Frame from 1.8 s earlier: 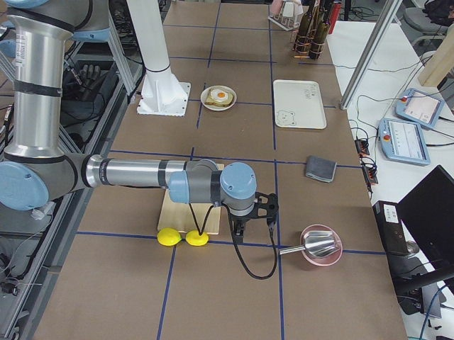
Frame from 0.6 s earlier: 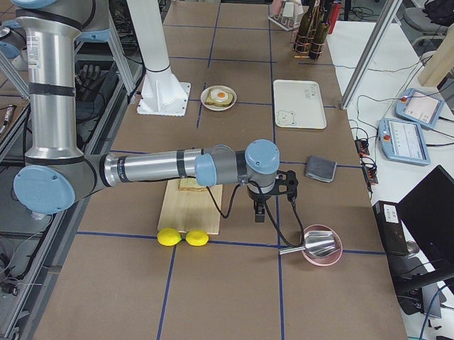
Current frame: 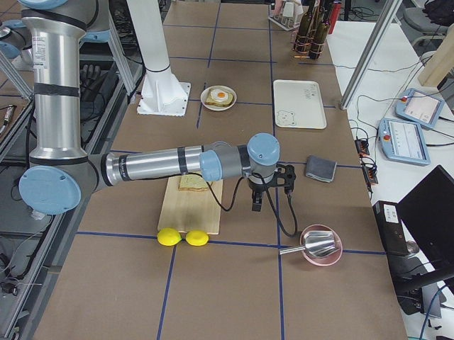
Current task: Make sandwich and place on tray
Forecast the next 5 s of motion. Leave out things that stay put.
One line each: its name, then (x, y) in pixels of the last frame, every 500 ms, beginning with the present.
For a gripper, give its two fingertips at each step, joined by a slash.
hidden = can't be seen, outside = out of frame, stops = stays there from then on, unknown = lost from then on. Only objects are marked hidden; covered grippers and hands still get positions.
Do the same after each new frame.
robot's left gripper: (272, 6)/(272, 11) (265, 25)/(266, 29) (257, 41)/(259, 45) (253, 46)/(255, 50) stops
robot's right gripper: (258, 183)/(256, 206) (242, 176)/(239, 197) (222, 172)/(219, 192) (215, 165)/(212, 183) (209, 171)/(205, 189) (202, 176)/(200, 195) (198, 179)/(196, 194) (196, 186)/(196, 191) (196, 184)/(195, 192) stops

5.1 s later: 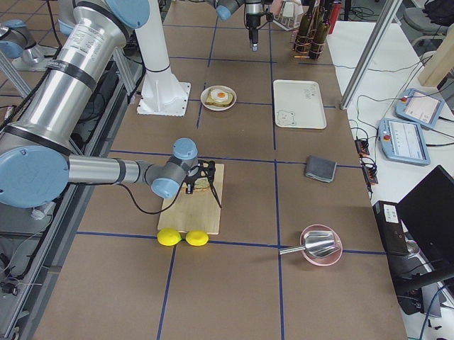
plain bread slice: (195, 182) (196, 180) (207, 155) (219, 127) (230, 100) (225, 95) (222, 92) stops
robot's left gripper: (251, 49)/(254, 52) (251, 49)/(254, 52) (251, 49)/(254, 52) (248, 54)/(250, 58) (244, 59)/(247, 63) (244, 59)/(246, 63) (244, 61)/(246, 65) (242, 63)/(244, 67) (235, 70)/(236, 74) (224, 82)/(224, 85) (220, 86)/(220, 89)
robot's right gripper: (193, 185)/(192, 190) (193, 184)/(193, 186) (198, 164)/(198, 166) (211, 131)/(211, 133) (227, 101)/(227, 103) (225, 88)/(225, 89) (220, 96)/(220, 97) (220, 97)/(220, 98) (225, 88)/(224, 99) (234, 83)/(231, 98) (238, 83)/(234, 97)

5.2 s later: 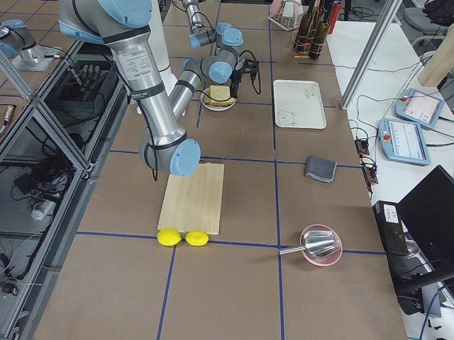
plain bread slice: (220, 93) (223, 92) (233, 89) (254, 85) (282, 87) (297, 89) (300, 92) (303, 94) stops
round white plate: (219, 98) (220, 97) (229, 93) (249, 89) (276, 92) (291, 94) (294, 97) (296, 100) stops
bread slice with fried egg: (219, 98) (221, 97) (229, 93) (250, 90) (276, 92) (291, 95) (293, 98) (296, 100) stops
robot's left gripper: (220, 87)/(220, 90) (220, 87)/(220, 88) (225, 82)/(225, 83) (242, 78)/(242, 78) (266, 83)/(266, 83) (277, 88)/(277, 88) (281, 92)/(281, 92) (280, 91)/(284, 91) (269, 76)/(276, 77) (259, 57)/(265, 59) (262, 33)/(266, 37)
robot's right gripper: (239, 83)/(235, 98) (240, 88)/(238, 102) (242, 98)/(244, 111) (245, 118)/(249, 132) (252, 144)/(260, 160) (257, 166)/(266, 185) (259, 173)/(266, 194) (260, 175)/(267, 196) (262, 179)/(268, 200) (263, 198)/(267, 222) (262, 207)/(266, 232)

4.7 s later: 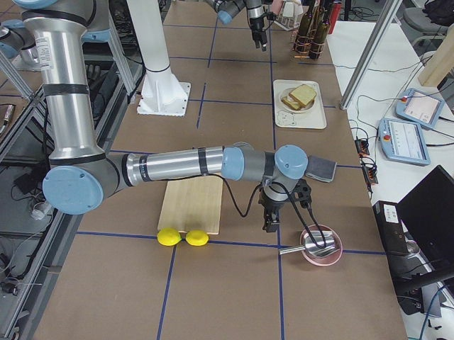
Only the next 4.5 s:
robot's left gripper: (258, 50)/(263, 53) (264, 26)/(267, 30) (266, 3)/(265, 10) outside outside outside stops
robot's right gripper: (262, 203)/(266, 227) (261, 208)/(264, 233) (265, 208)/(268, 232) (256, 215)/(257, 240) (248, 220)/(250, 245) (255, 217)/(257, 242) stops

